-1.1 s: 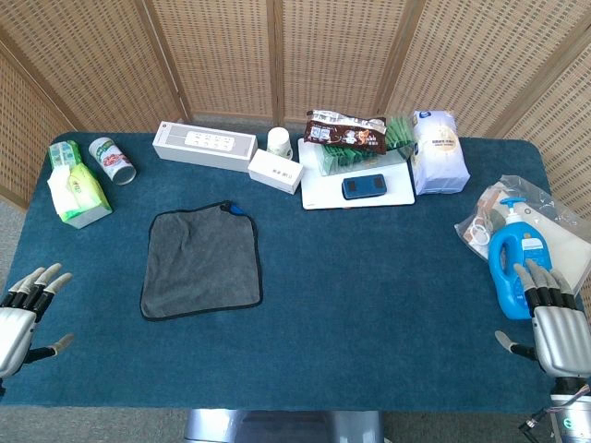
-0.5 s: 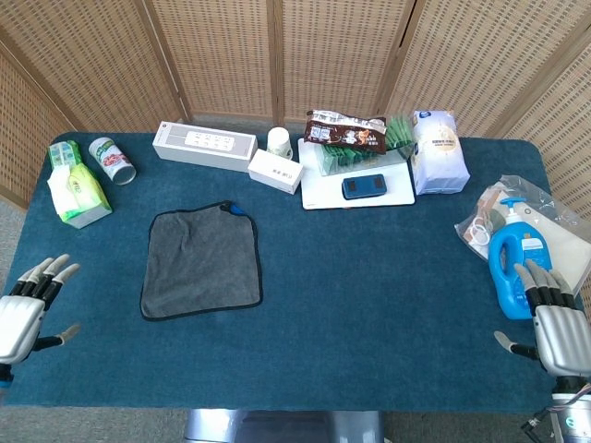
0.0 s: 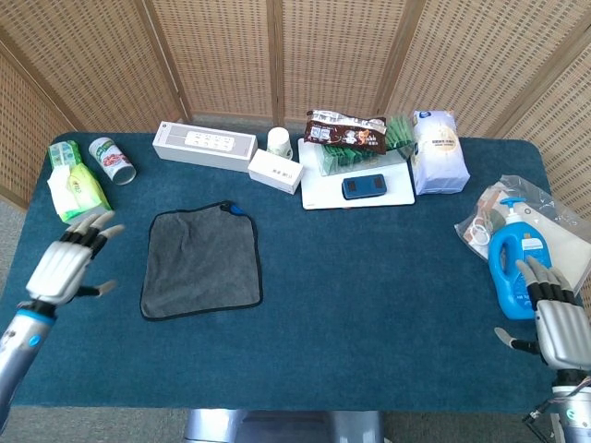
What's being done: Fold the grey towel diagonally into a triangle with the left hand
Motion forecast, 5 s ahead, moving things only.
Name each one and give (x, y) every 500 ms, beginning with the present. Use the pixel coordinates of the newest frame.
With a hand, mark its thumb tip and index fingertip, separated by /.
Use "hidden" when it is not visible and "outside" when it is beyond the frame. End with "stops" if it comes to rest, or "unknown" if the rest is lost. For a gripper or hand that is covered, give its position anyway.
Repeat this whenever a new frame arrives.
grey and blue towel: (202, 262) (202, 262) (202, 262) (202, 262) (202, 262) (202, 262) (202, 263) (201, 265) (198, 269) (192, 273) (188, 276)
left robot hand: (115, 282)/(124, 227) (171, 245)/(189, 198) (201, 229)/(223, 188) (212, 224)/(233, 181) (221, 217)/(240, 171) (224, 210)/(244, 169) (224, 211)/(242, 169) (210, 234)/(237, 180) (185, 257)/(211, 201) (166, 283)/(192, 229) (150, 299)/(175, 244)
right robot hand: (496, 329)/(517, 261) (506, 320)/(533, 254) (515, 317)/(544, 252) (517, 316)/(547, 251) (516, 316)/(546, 252) (516, 316)/(546, 252) (514, 317)/(544, 252) (511, 317)/(540, 252) (508, 318)/(536, 253) stops

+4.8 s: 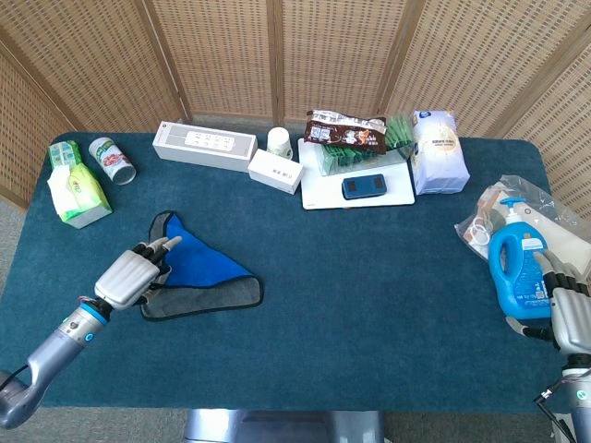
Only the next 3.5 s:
left robot hand: (156, 293)/(181, 238) (140, 308)/(166, 254) (135, 314)/(160, 262) (134, 319)/(158, 269) (132, 322)/(157, 273) (133, 322)/(161, 277) (130, 322)/(160, 274) (102, 301)/(115, 246)

